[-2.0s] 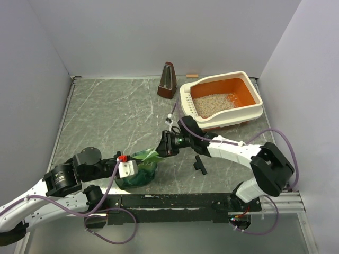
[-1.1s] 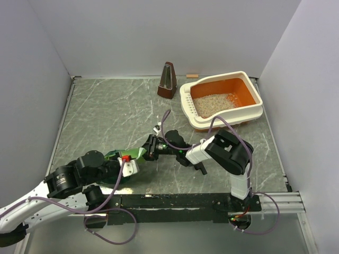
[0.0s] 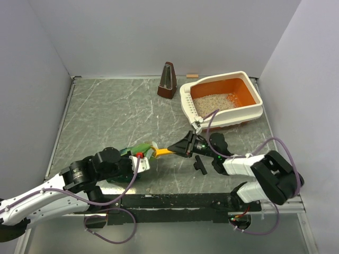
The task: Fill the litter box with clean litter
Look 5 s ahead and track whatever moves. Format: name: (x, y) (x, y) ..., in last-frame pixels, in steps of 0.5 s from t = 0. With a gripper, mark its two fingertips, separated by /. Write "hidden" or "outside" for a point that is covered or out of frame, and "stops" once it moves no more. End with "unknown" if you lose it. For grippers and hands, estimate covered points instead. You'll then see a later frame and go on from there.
yellow plastic scoop: (153, 153) (164, 151) (161, 152) (149, 155) (156, 155) (164, 154) (169, 155) (171, 155) (171, 154) (171, 149) (177, 137)
robot's left gripper: (143, 161)/(143, 161) (142, 161)/(142, 161) (142, 160)/(142, 160) (141, 161)/(141, 161) (141, 162)/(141, 162) (143, 162)/(143, 162) (143, 162)/(143, 162) (142, 158)/(142, 158) (136, 151)/(136, 151) (132, 145)/(132, 145) (126, 137)/(126, 137)
robot's right gripper: (167, 148)/(168, 150) (178, 149)/(178, 151) (174, 147)/(175, 149) (161, 148)/(163, 150) (167, 152)/(168, 154) (177, 151)/(178, 153) (182, 154)/(183, 156) (186, 155)/(186, 157) (188, 155)/(188, 157) (189, 149)/(188, 152) (193, 141)/(192, 143)

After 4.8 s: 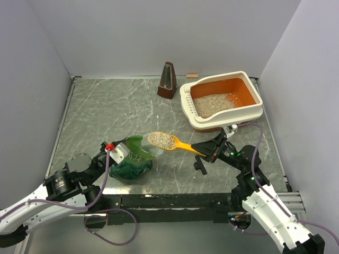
yellow plastic scoop: (173, 143) (183, 125) (194, 108) (207, 96) (222, 95) (226, 97) hidden (217, 88) (194, 102) (176, 125) (170, 139)
robot's right gripper: (191, 145)/(191, 147) (195, 131)/(194, 134) (198, 111)/(197, 114) (217, 102)/(216, 105) (228, 100)/(230, 103) (225, 97)/(229, 99) (216, 92)/(221, 92) (215, 88)/(221, 87) (193, 96)/(198, 95) (181, 126)/(185, 126) (177, 133)/(181, 133)

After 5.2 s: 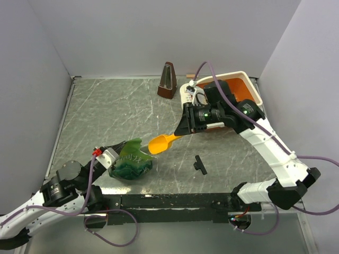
yellow plastic scoop: (169, 140) (160, 143) (153, 144) (148, 152) (145, 160) (145, 159) (154, 155) (162, 152) (170, 151) (174, 152) (177, 144)
robot's left gripper: (126, 142)/(126, 142) (124, 142)/(124, 142) (122, 142)/(122, 142) (124, 144)/(124, 144) (131, 146)/(131, 146) (138, 151)/(138, 151) (143, 154)/(143, 154) (144, 153)/(144, 153) (144, 153)/(144, 153) (140, 149)/(140, 149) (137, 146)/(137, 146)
robot's right gripper: (175, 134)/(178, 133) (162, 137)/(166, 136) (149, 137)/(153, 135) (148, 152)/(152, 151) (151, 158)/(154, 158) (155, 157)/(157, 158) (165, 152)/(165, 153) (175, 151)/(175, 152) (183, 151)/(183, 152) (188, 153)/(188, 154) (192, 150)/(191, 151)

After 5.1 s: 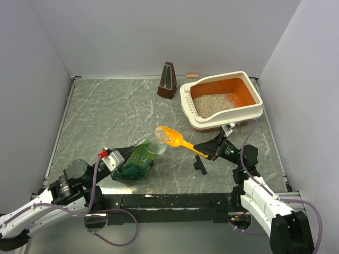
yellow plastic scoop: (178, 140) (194, 122) (216, 106) (227, 97) (216, 101) (199, 110) (178, 136) (171, 144) (157, 149) (149, 153) (144, 159)
robot's right gripper: (194, 146)/(193, 147) (202, 125)/(201, 127) (223, 107)/(223, 110) (229, 103)/(233, 106) (215, 104)/(220, 104) (200, 117)/(204, 116) (188, 137)/(191, 135) (180, 144)/(183, 142) (162, 147)/(165, 146) (152, 152)/(155, 152) (146, 160)/(148, 160)

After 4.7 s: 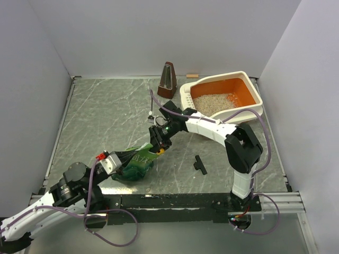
yellow plastic scoop: (146, 157) (142, 160) (140, 162) (143, 159) (148, 156) (158, 153) (165, 153) (170, 153) (173, 151) (176, 144) (182, 130)
robot's right gripper: (149, 157)/(152, 157) (144, 160)/(146, 161) (142, 157)/(143, 158) (146, 155)/(146, 157) (157, 151)/(157, 153) (170, 149)/(170, 151) (179, 151)/(179, 153) (185, 152)/(184, 154) (188, 151)/(188, 153) (191, 147)/(190, 150) (196, 136)/(195, 139)

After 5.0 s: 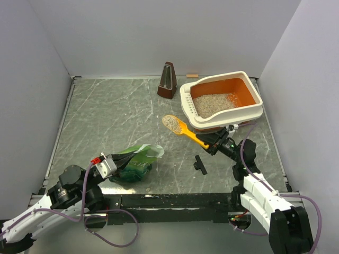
green litter bag: (135, 162) (135, 162) (135, 162) (135, 162) (135, 162) (135, 162) (134, 161) (132, 160) (130, 158) stops
yellow plastic scoop: (182, 130) (205, 112) (223, 102) (232, 103) (219, 97) (199, 97) (179, 123) (177, 128) (181, 128) stops
robot's left gripper: (137, 152)/(137, 152) (137, 152)/(137, 152) (137, 152)/(137, 152) (137, 152)/(137, 152) (135, 151)/(135, 151) (134, 150)/(134, 150) (129, 146)/(129, 146) (123, 140)/(123, 140) (113, 137)/(113, 137) (110, 137)/(110, 137) (109, 138)/(109, 138)
robot's right gripper: (196, 135)/(195, 138) (213, 111)/(212, 114) (230, 105)/(230, 109) (231, 107)/(234, 109) (222, 94)/(227, 95) (199, 103)/(204, 102) (178, 134)/(182, 133) (174, 136)/(184, 134) (169, 130)/(178, 122) (161, 146)/(161, 132) (149, 147)/(147, 134)

